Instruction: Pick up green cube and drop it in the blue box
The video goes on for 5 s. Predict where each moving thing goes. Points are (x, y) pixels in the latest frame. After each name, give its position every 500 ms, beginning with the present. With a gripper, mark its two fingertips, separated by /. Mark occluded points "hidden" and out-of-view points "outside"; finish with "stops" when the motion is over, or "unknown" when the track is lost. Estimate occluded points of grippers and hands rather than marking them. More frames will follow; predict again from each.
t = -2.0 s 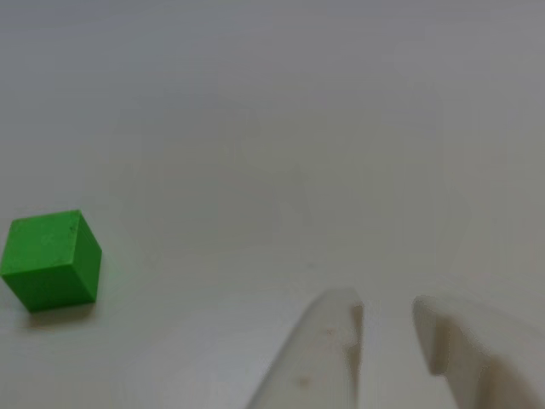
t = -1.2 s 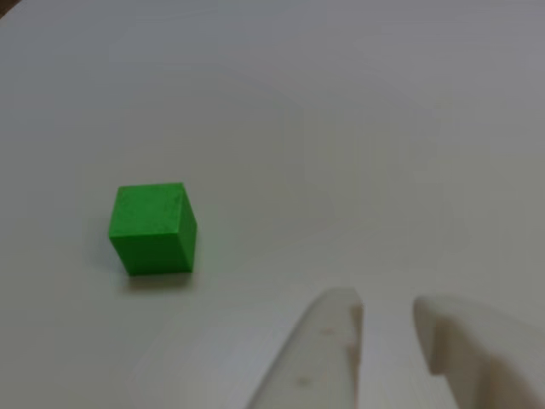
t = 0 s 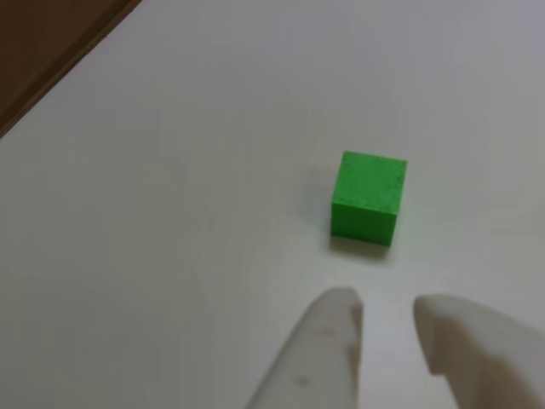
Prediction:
green cube: (368, 199) (379, 247) (412, 289) (406, 265) (398, 233) (390, 202) (364, 185) (364, 185) (364, 185) (368, 189) (377, 210)
white gripper: (347, 291)/(422, 299) (347, 291)/(422, 299) (347, 292)/(422, 299) (347, 292)/(448, 297) (347, 292)/(481, 294) (347, 292)/(513, 291) (347, 292)/(519, 291) (347, 292)/(520, 291) (347, 292)/(543, 288) stops

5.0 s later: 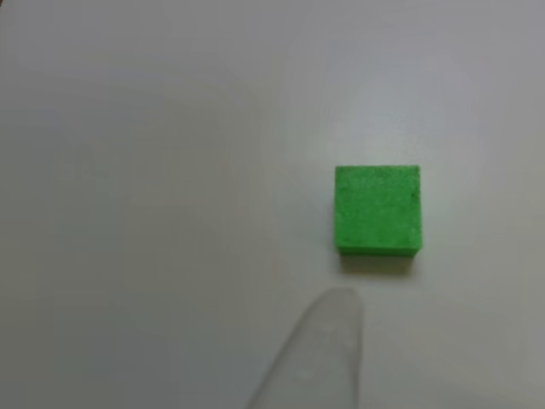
green cube: (377, 210) (405, 226) (421, 260) (450, 309) (470, 322) (470, 322) (470, 322) (462, 320) (450, 317) stops
white gripper: (347, 292)/(543, 288) (347, 292)/(543, 288) (347, 292)/(543, 288) (347, 292)/(543, 288) (347, 292)/(543, 288) (347, 292)/(543, 288) (347, 292)/(543, 288) (346, 292)/(528, 290) (345, 292)/(502, 291) stops

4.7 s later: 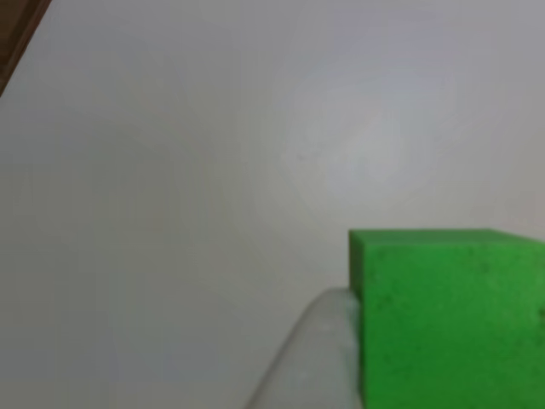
green cube: (450, 317) (450, 317) (450, 317) (450, 317) (450, 317) (450, 317) (450, 316) (450, 316) (439, 325) (385, 352) (320, 304)
white gripper: (345, 292)/(502, 291) (345, 292)/(502, 291) (345, 292)/(502, 291) (345, 292)/(502, 291) (345, 292)/(502, 291) (345, 291)/(502, 291) (345, 291)/(502, 291) (345, 291)/(502, 291) (345, 291)/(509, 290) (347, 292)/(536, 290) (347, 292)/(541, 290)

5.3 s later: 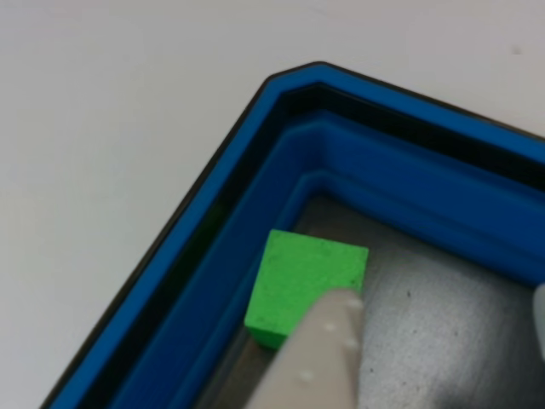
green cube: (306, 293) (309, 273) (307, 204) (305, 136) (310, 139) (323, 231) hidden hidden hidden hidden hidden
white gripper: (347, 292)/(542, 290) (347, 292)/(542, 289) (347, 291)/(542, 289) (347, 291)/(542, 289) (347, 291)/(542, 289) (347, 291)/(542, 289) (347, 291)/(542, 289) (347, 292)/(542, 290) (347, 292)/(519, 292) (347, 292)/(461, 297) (347, 292)/(426, 300)

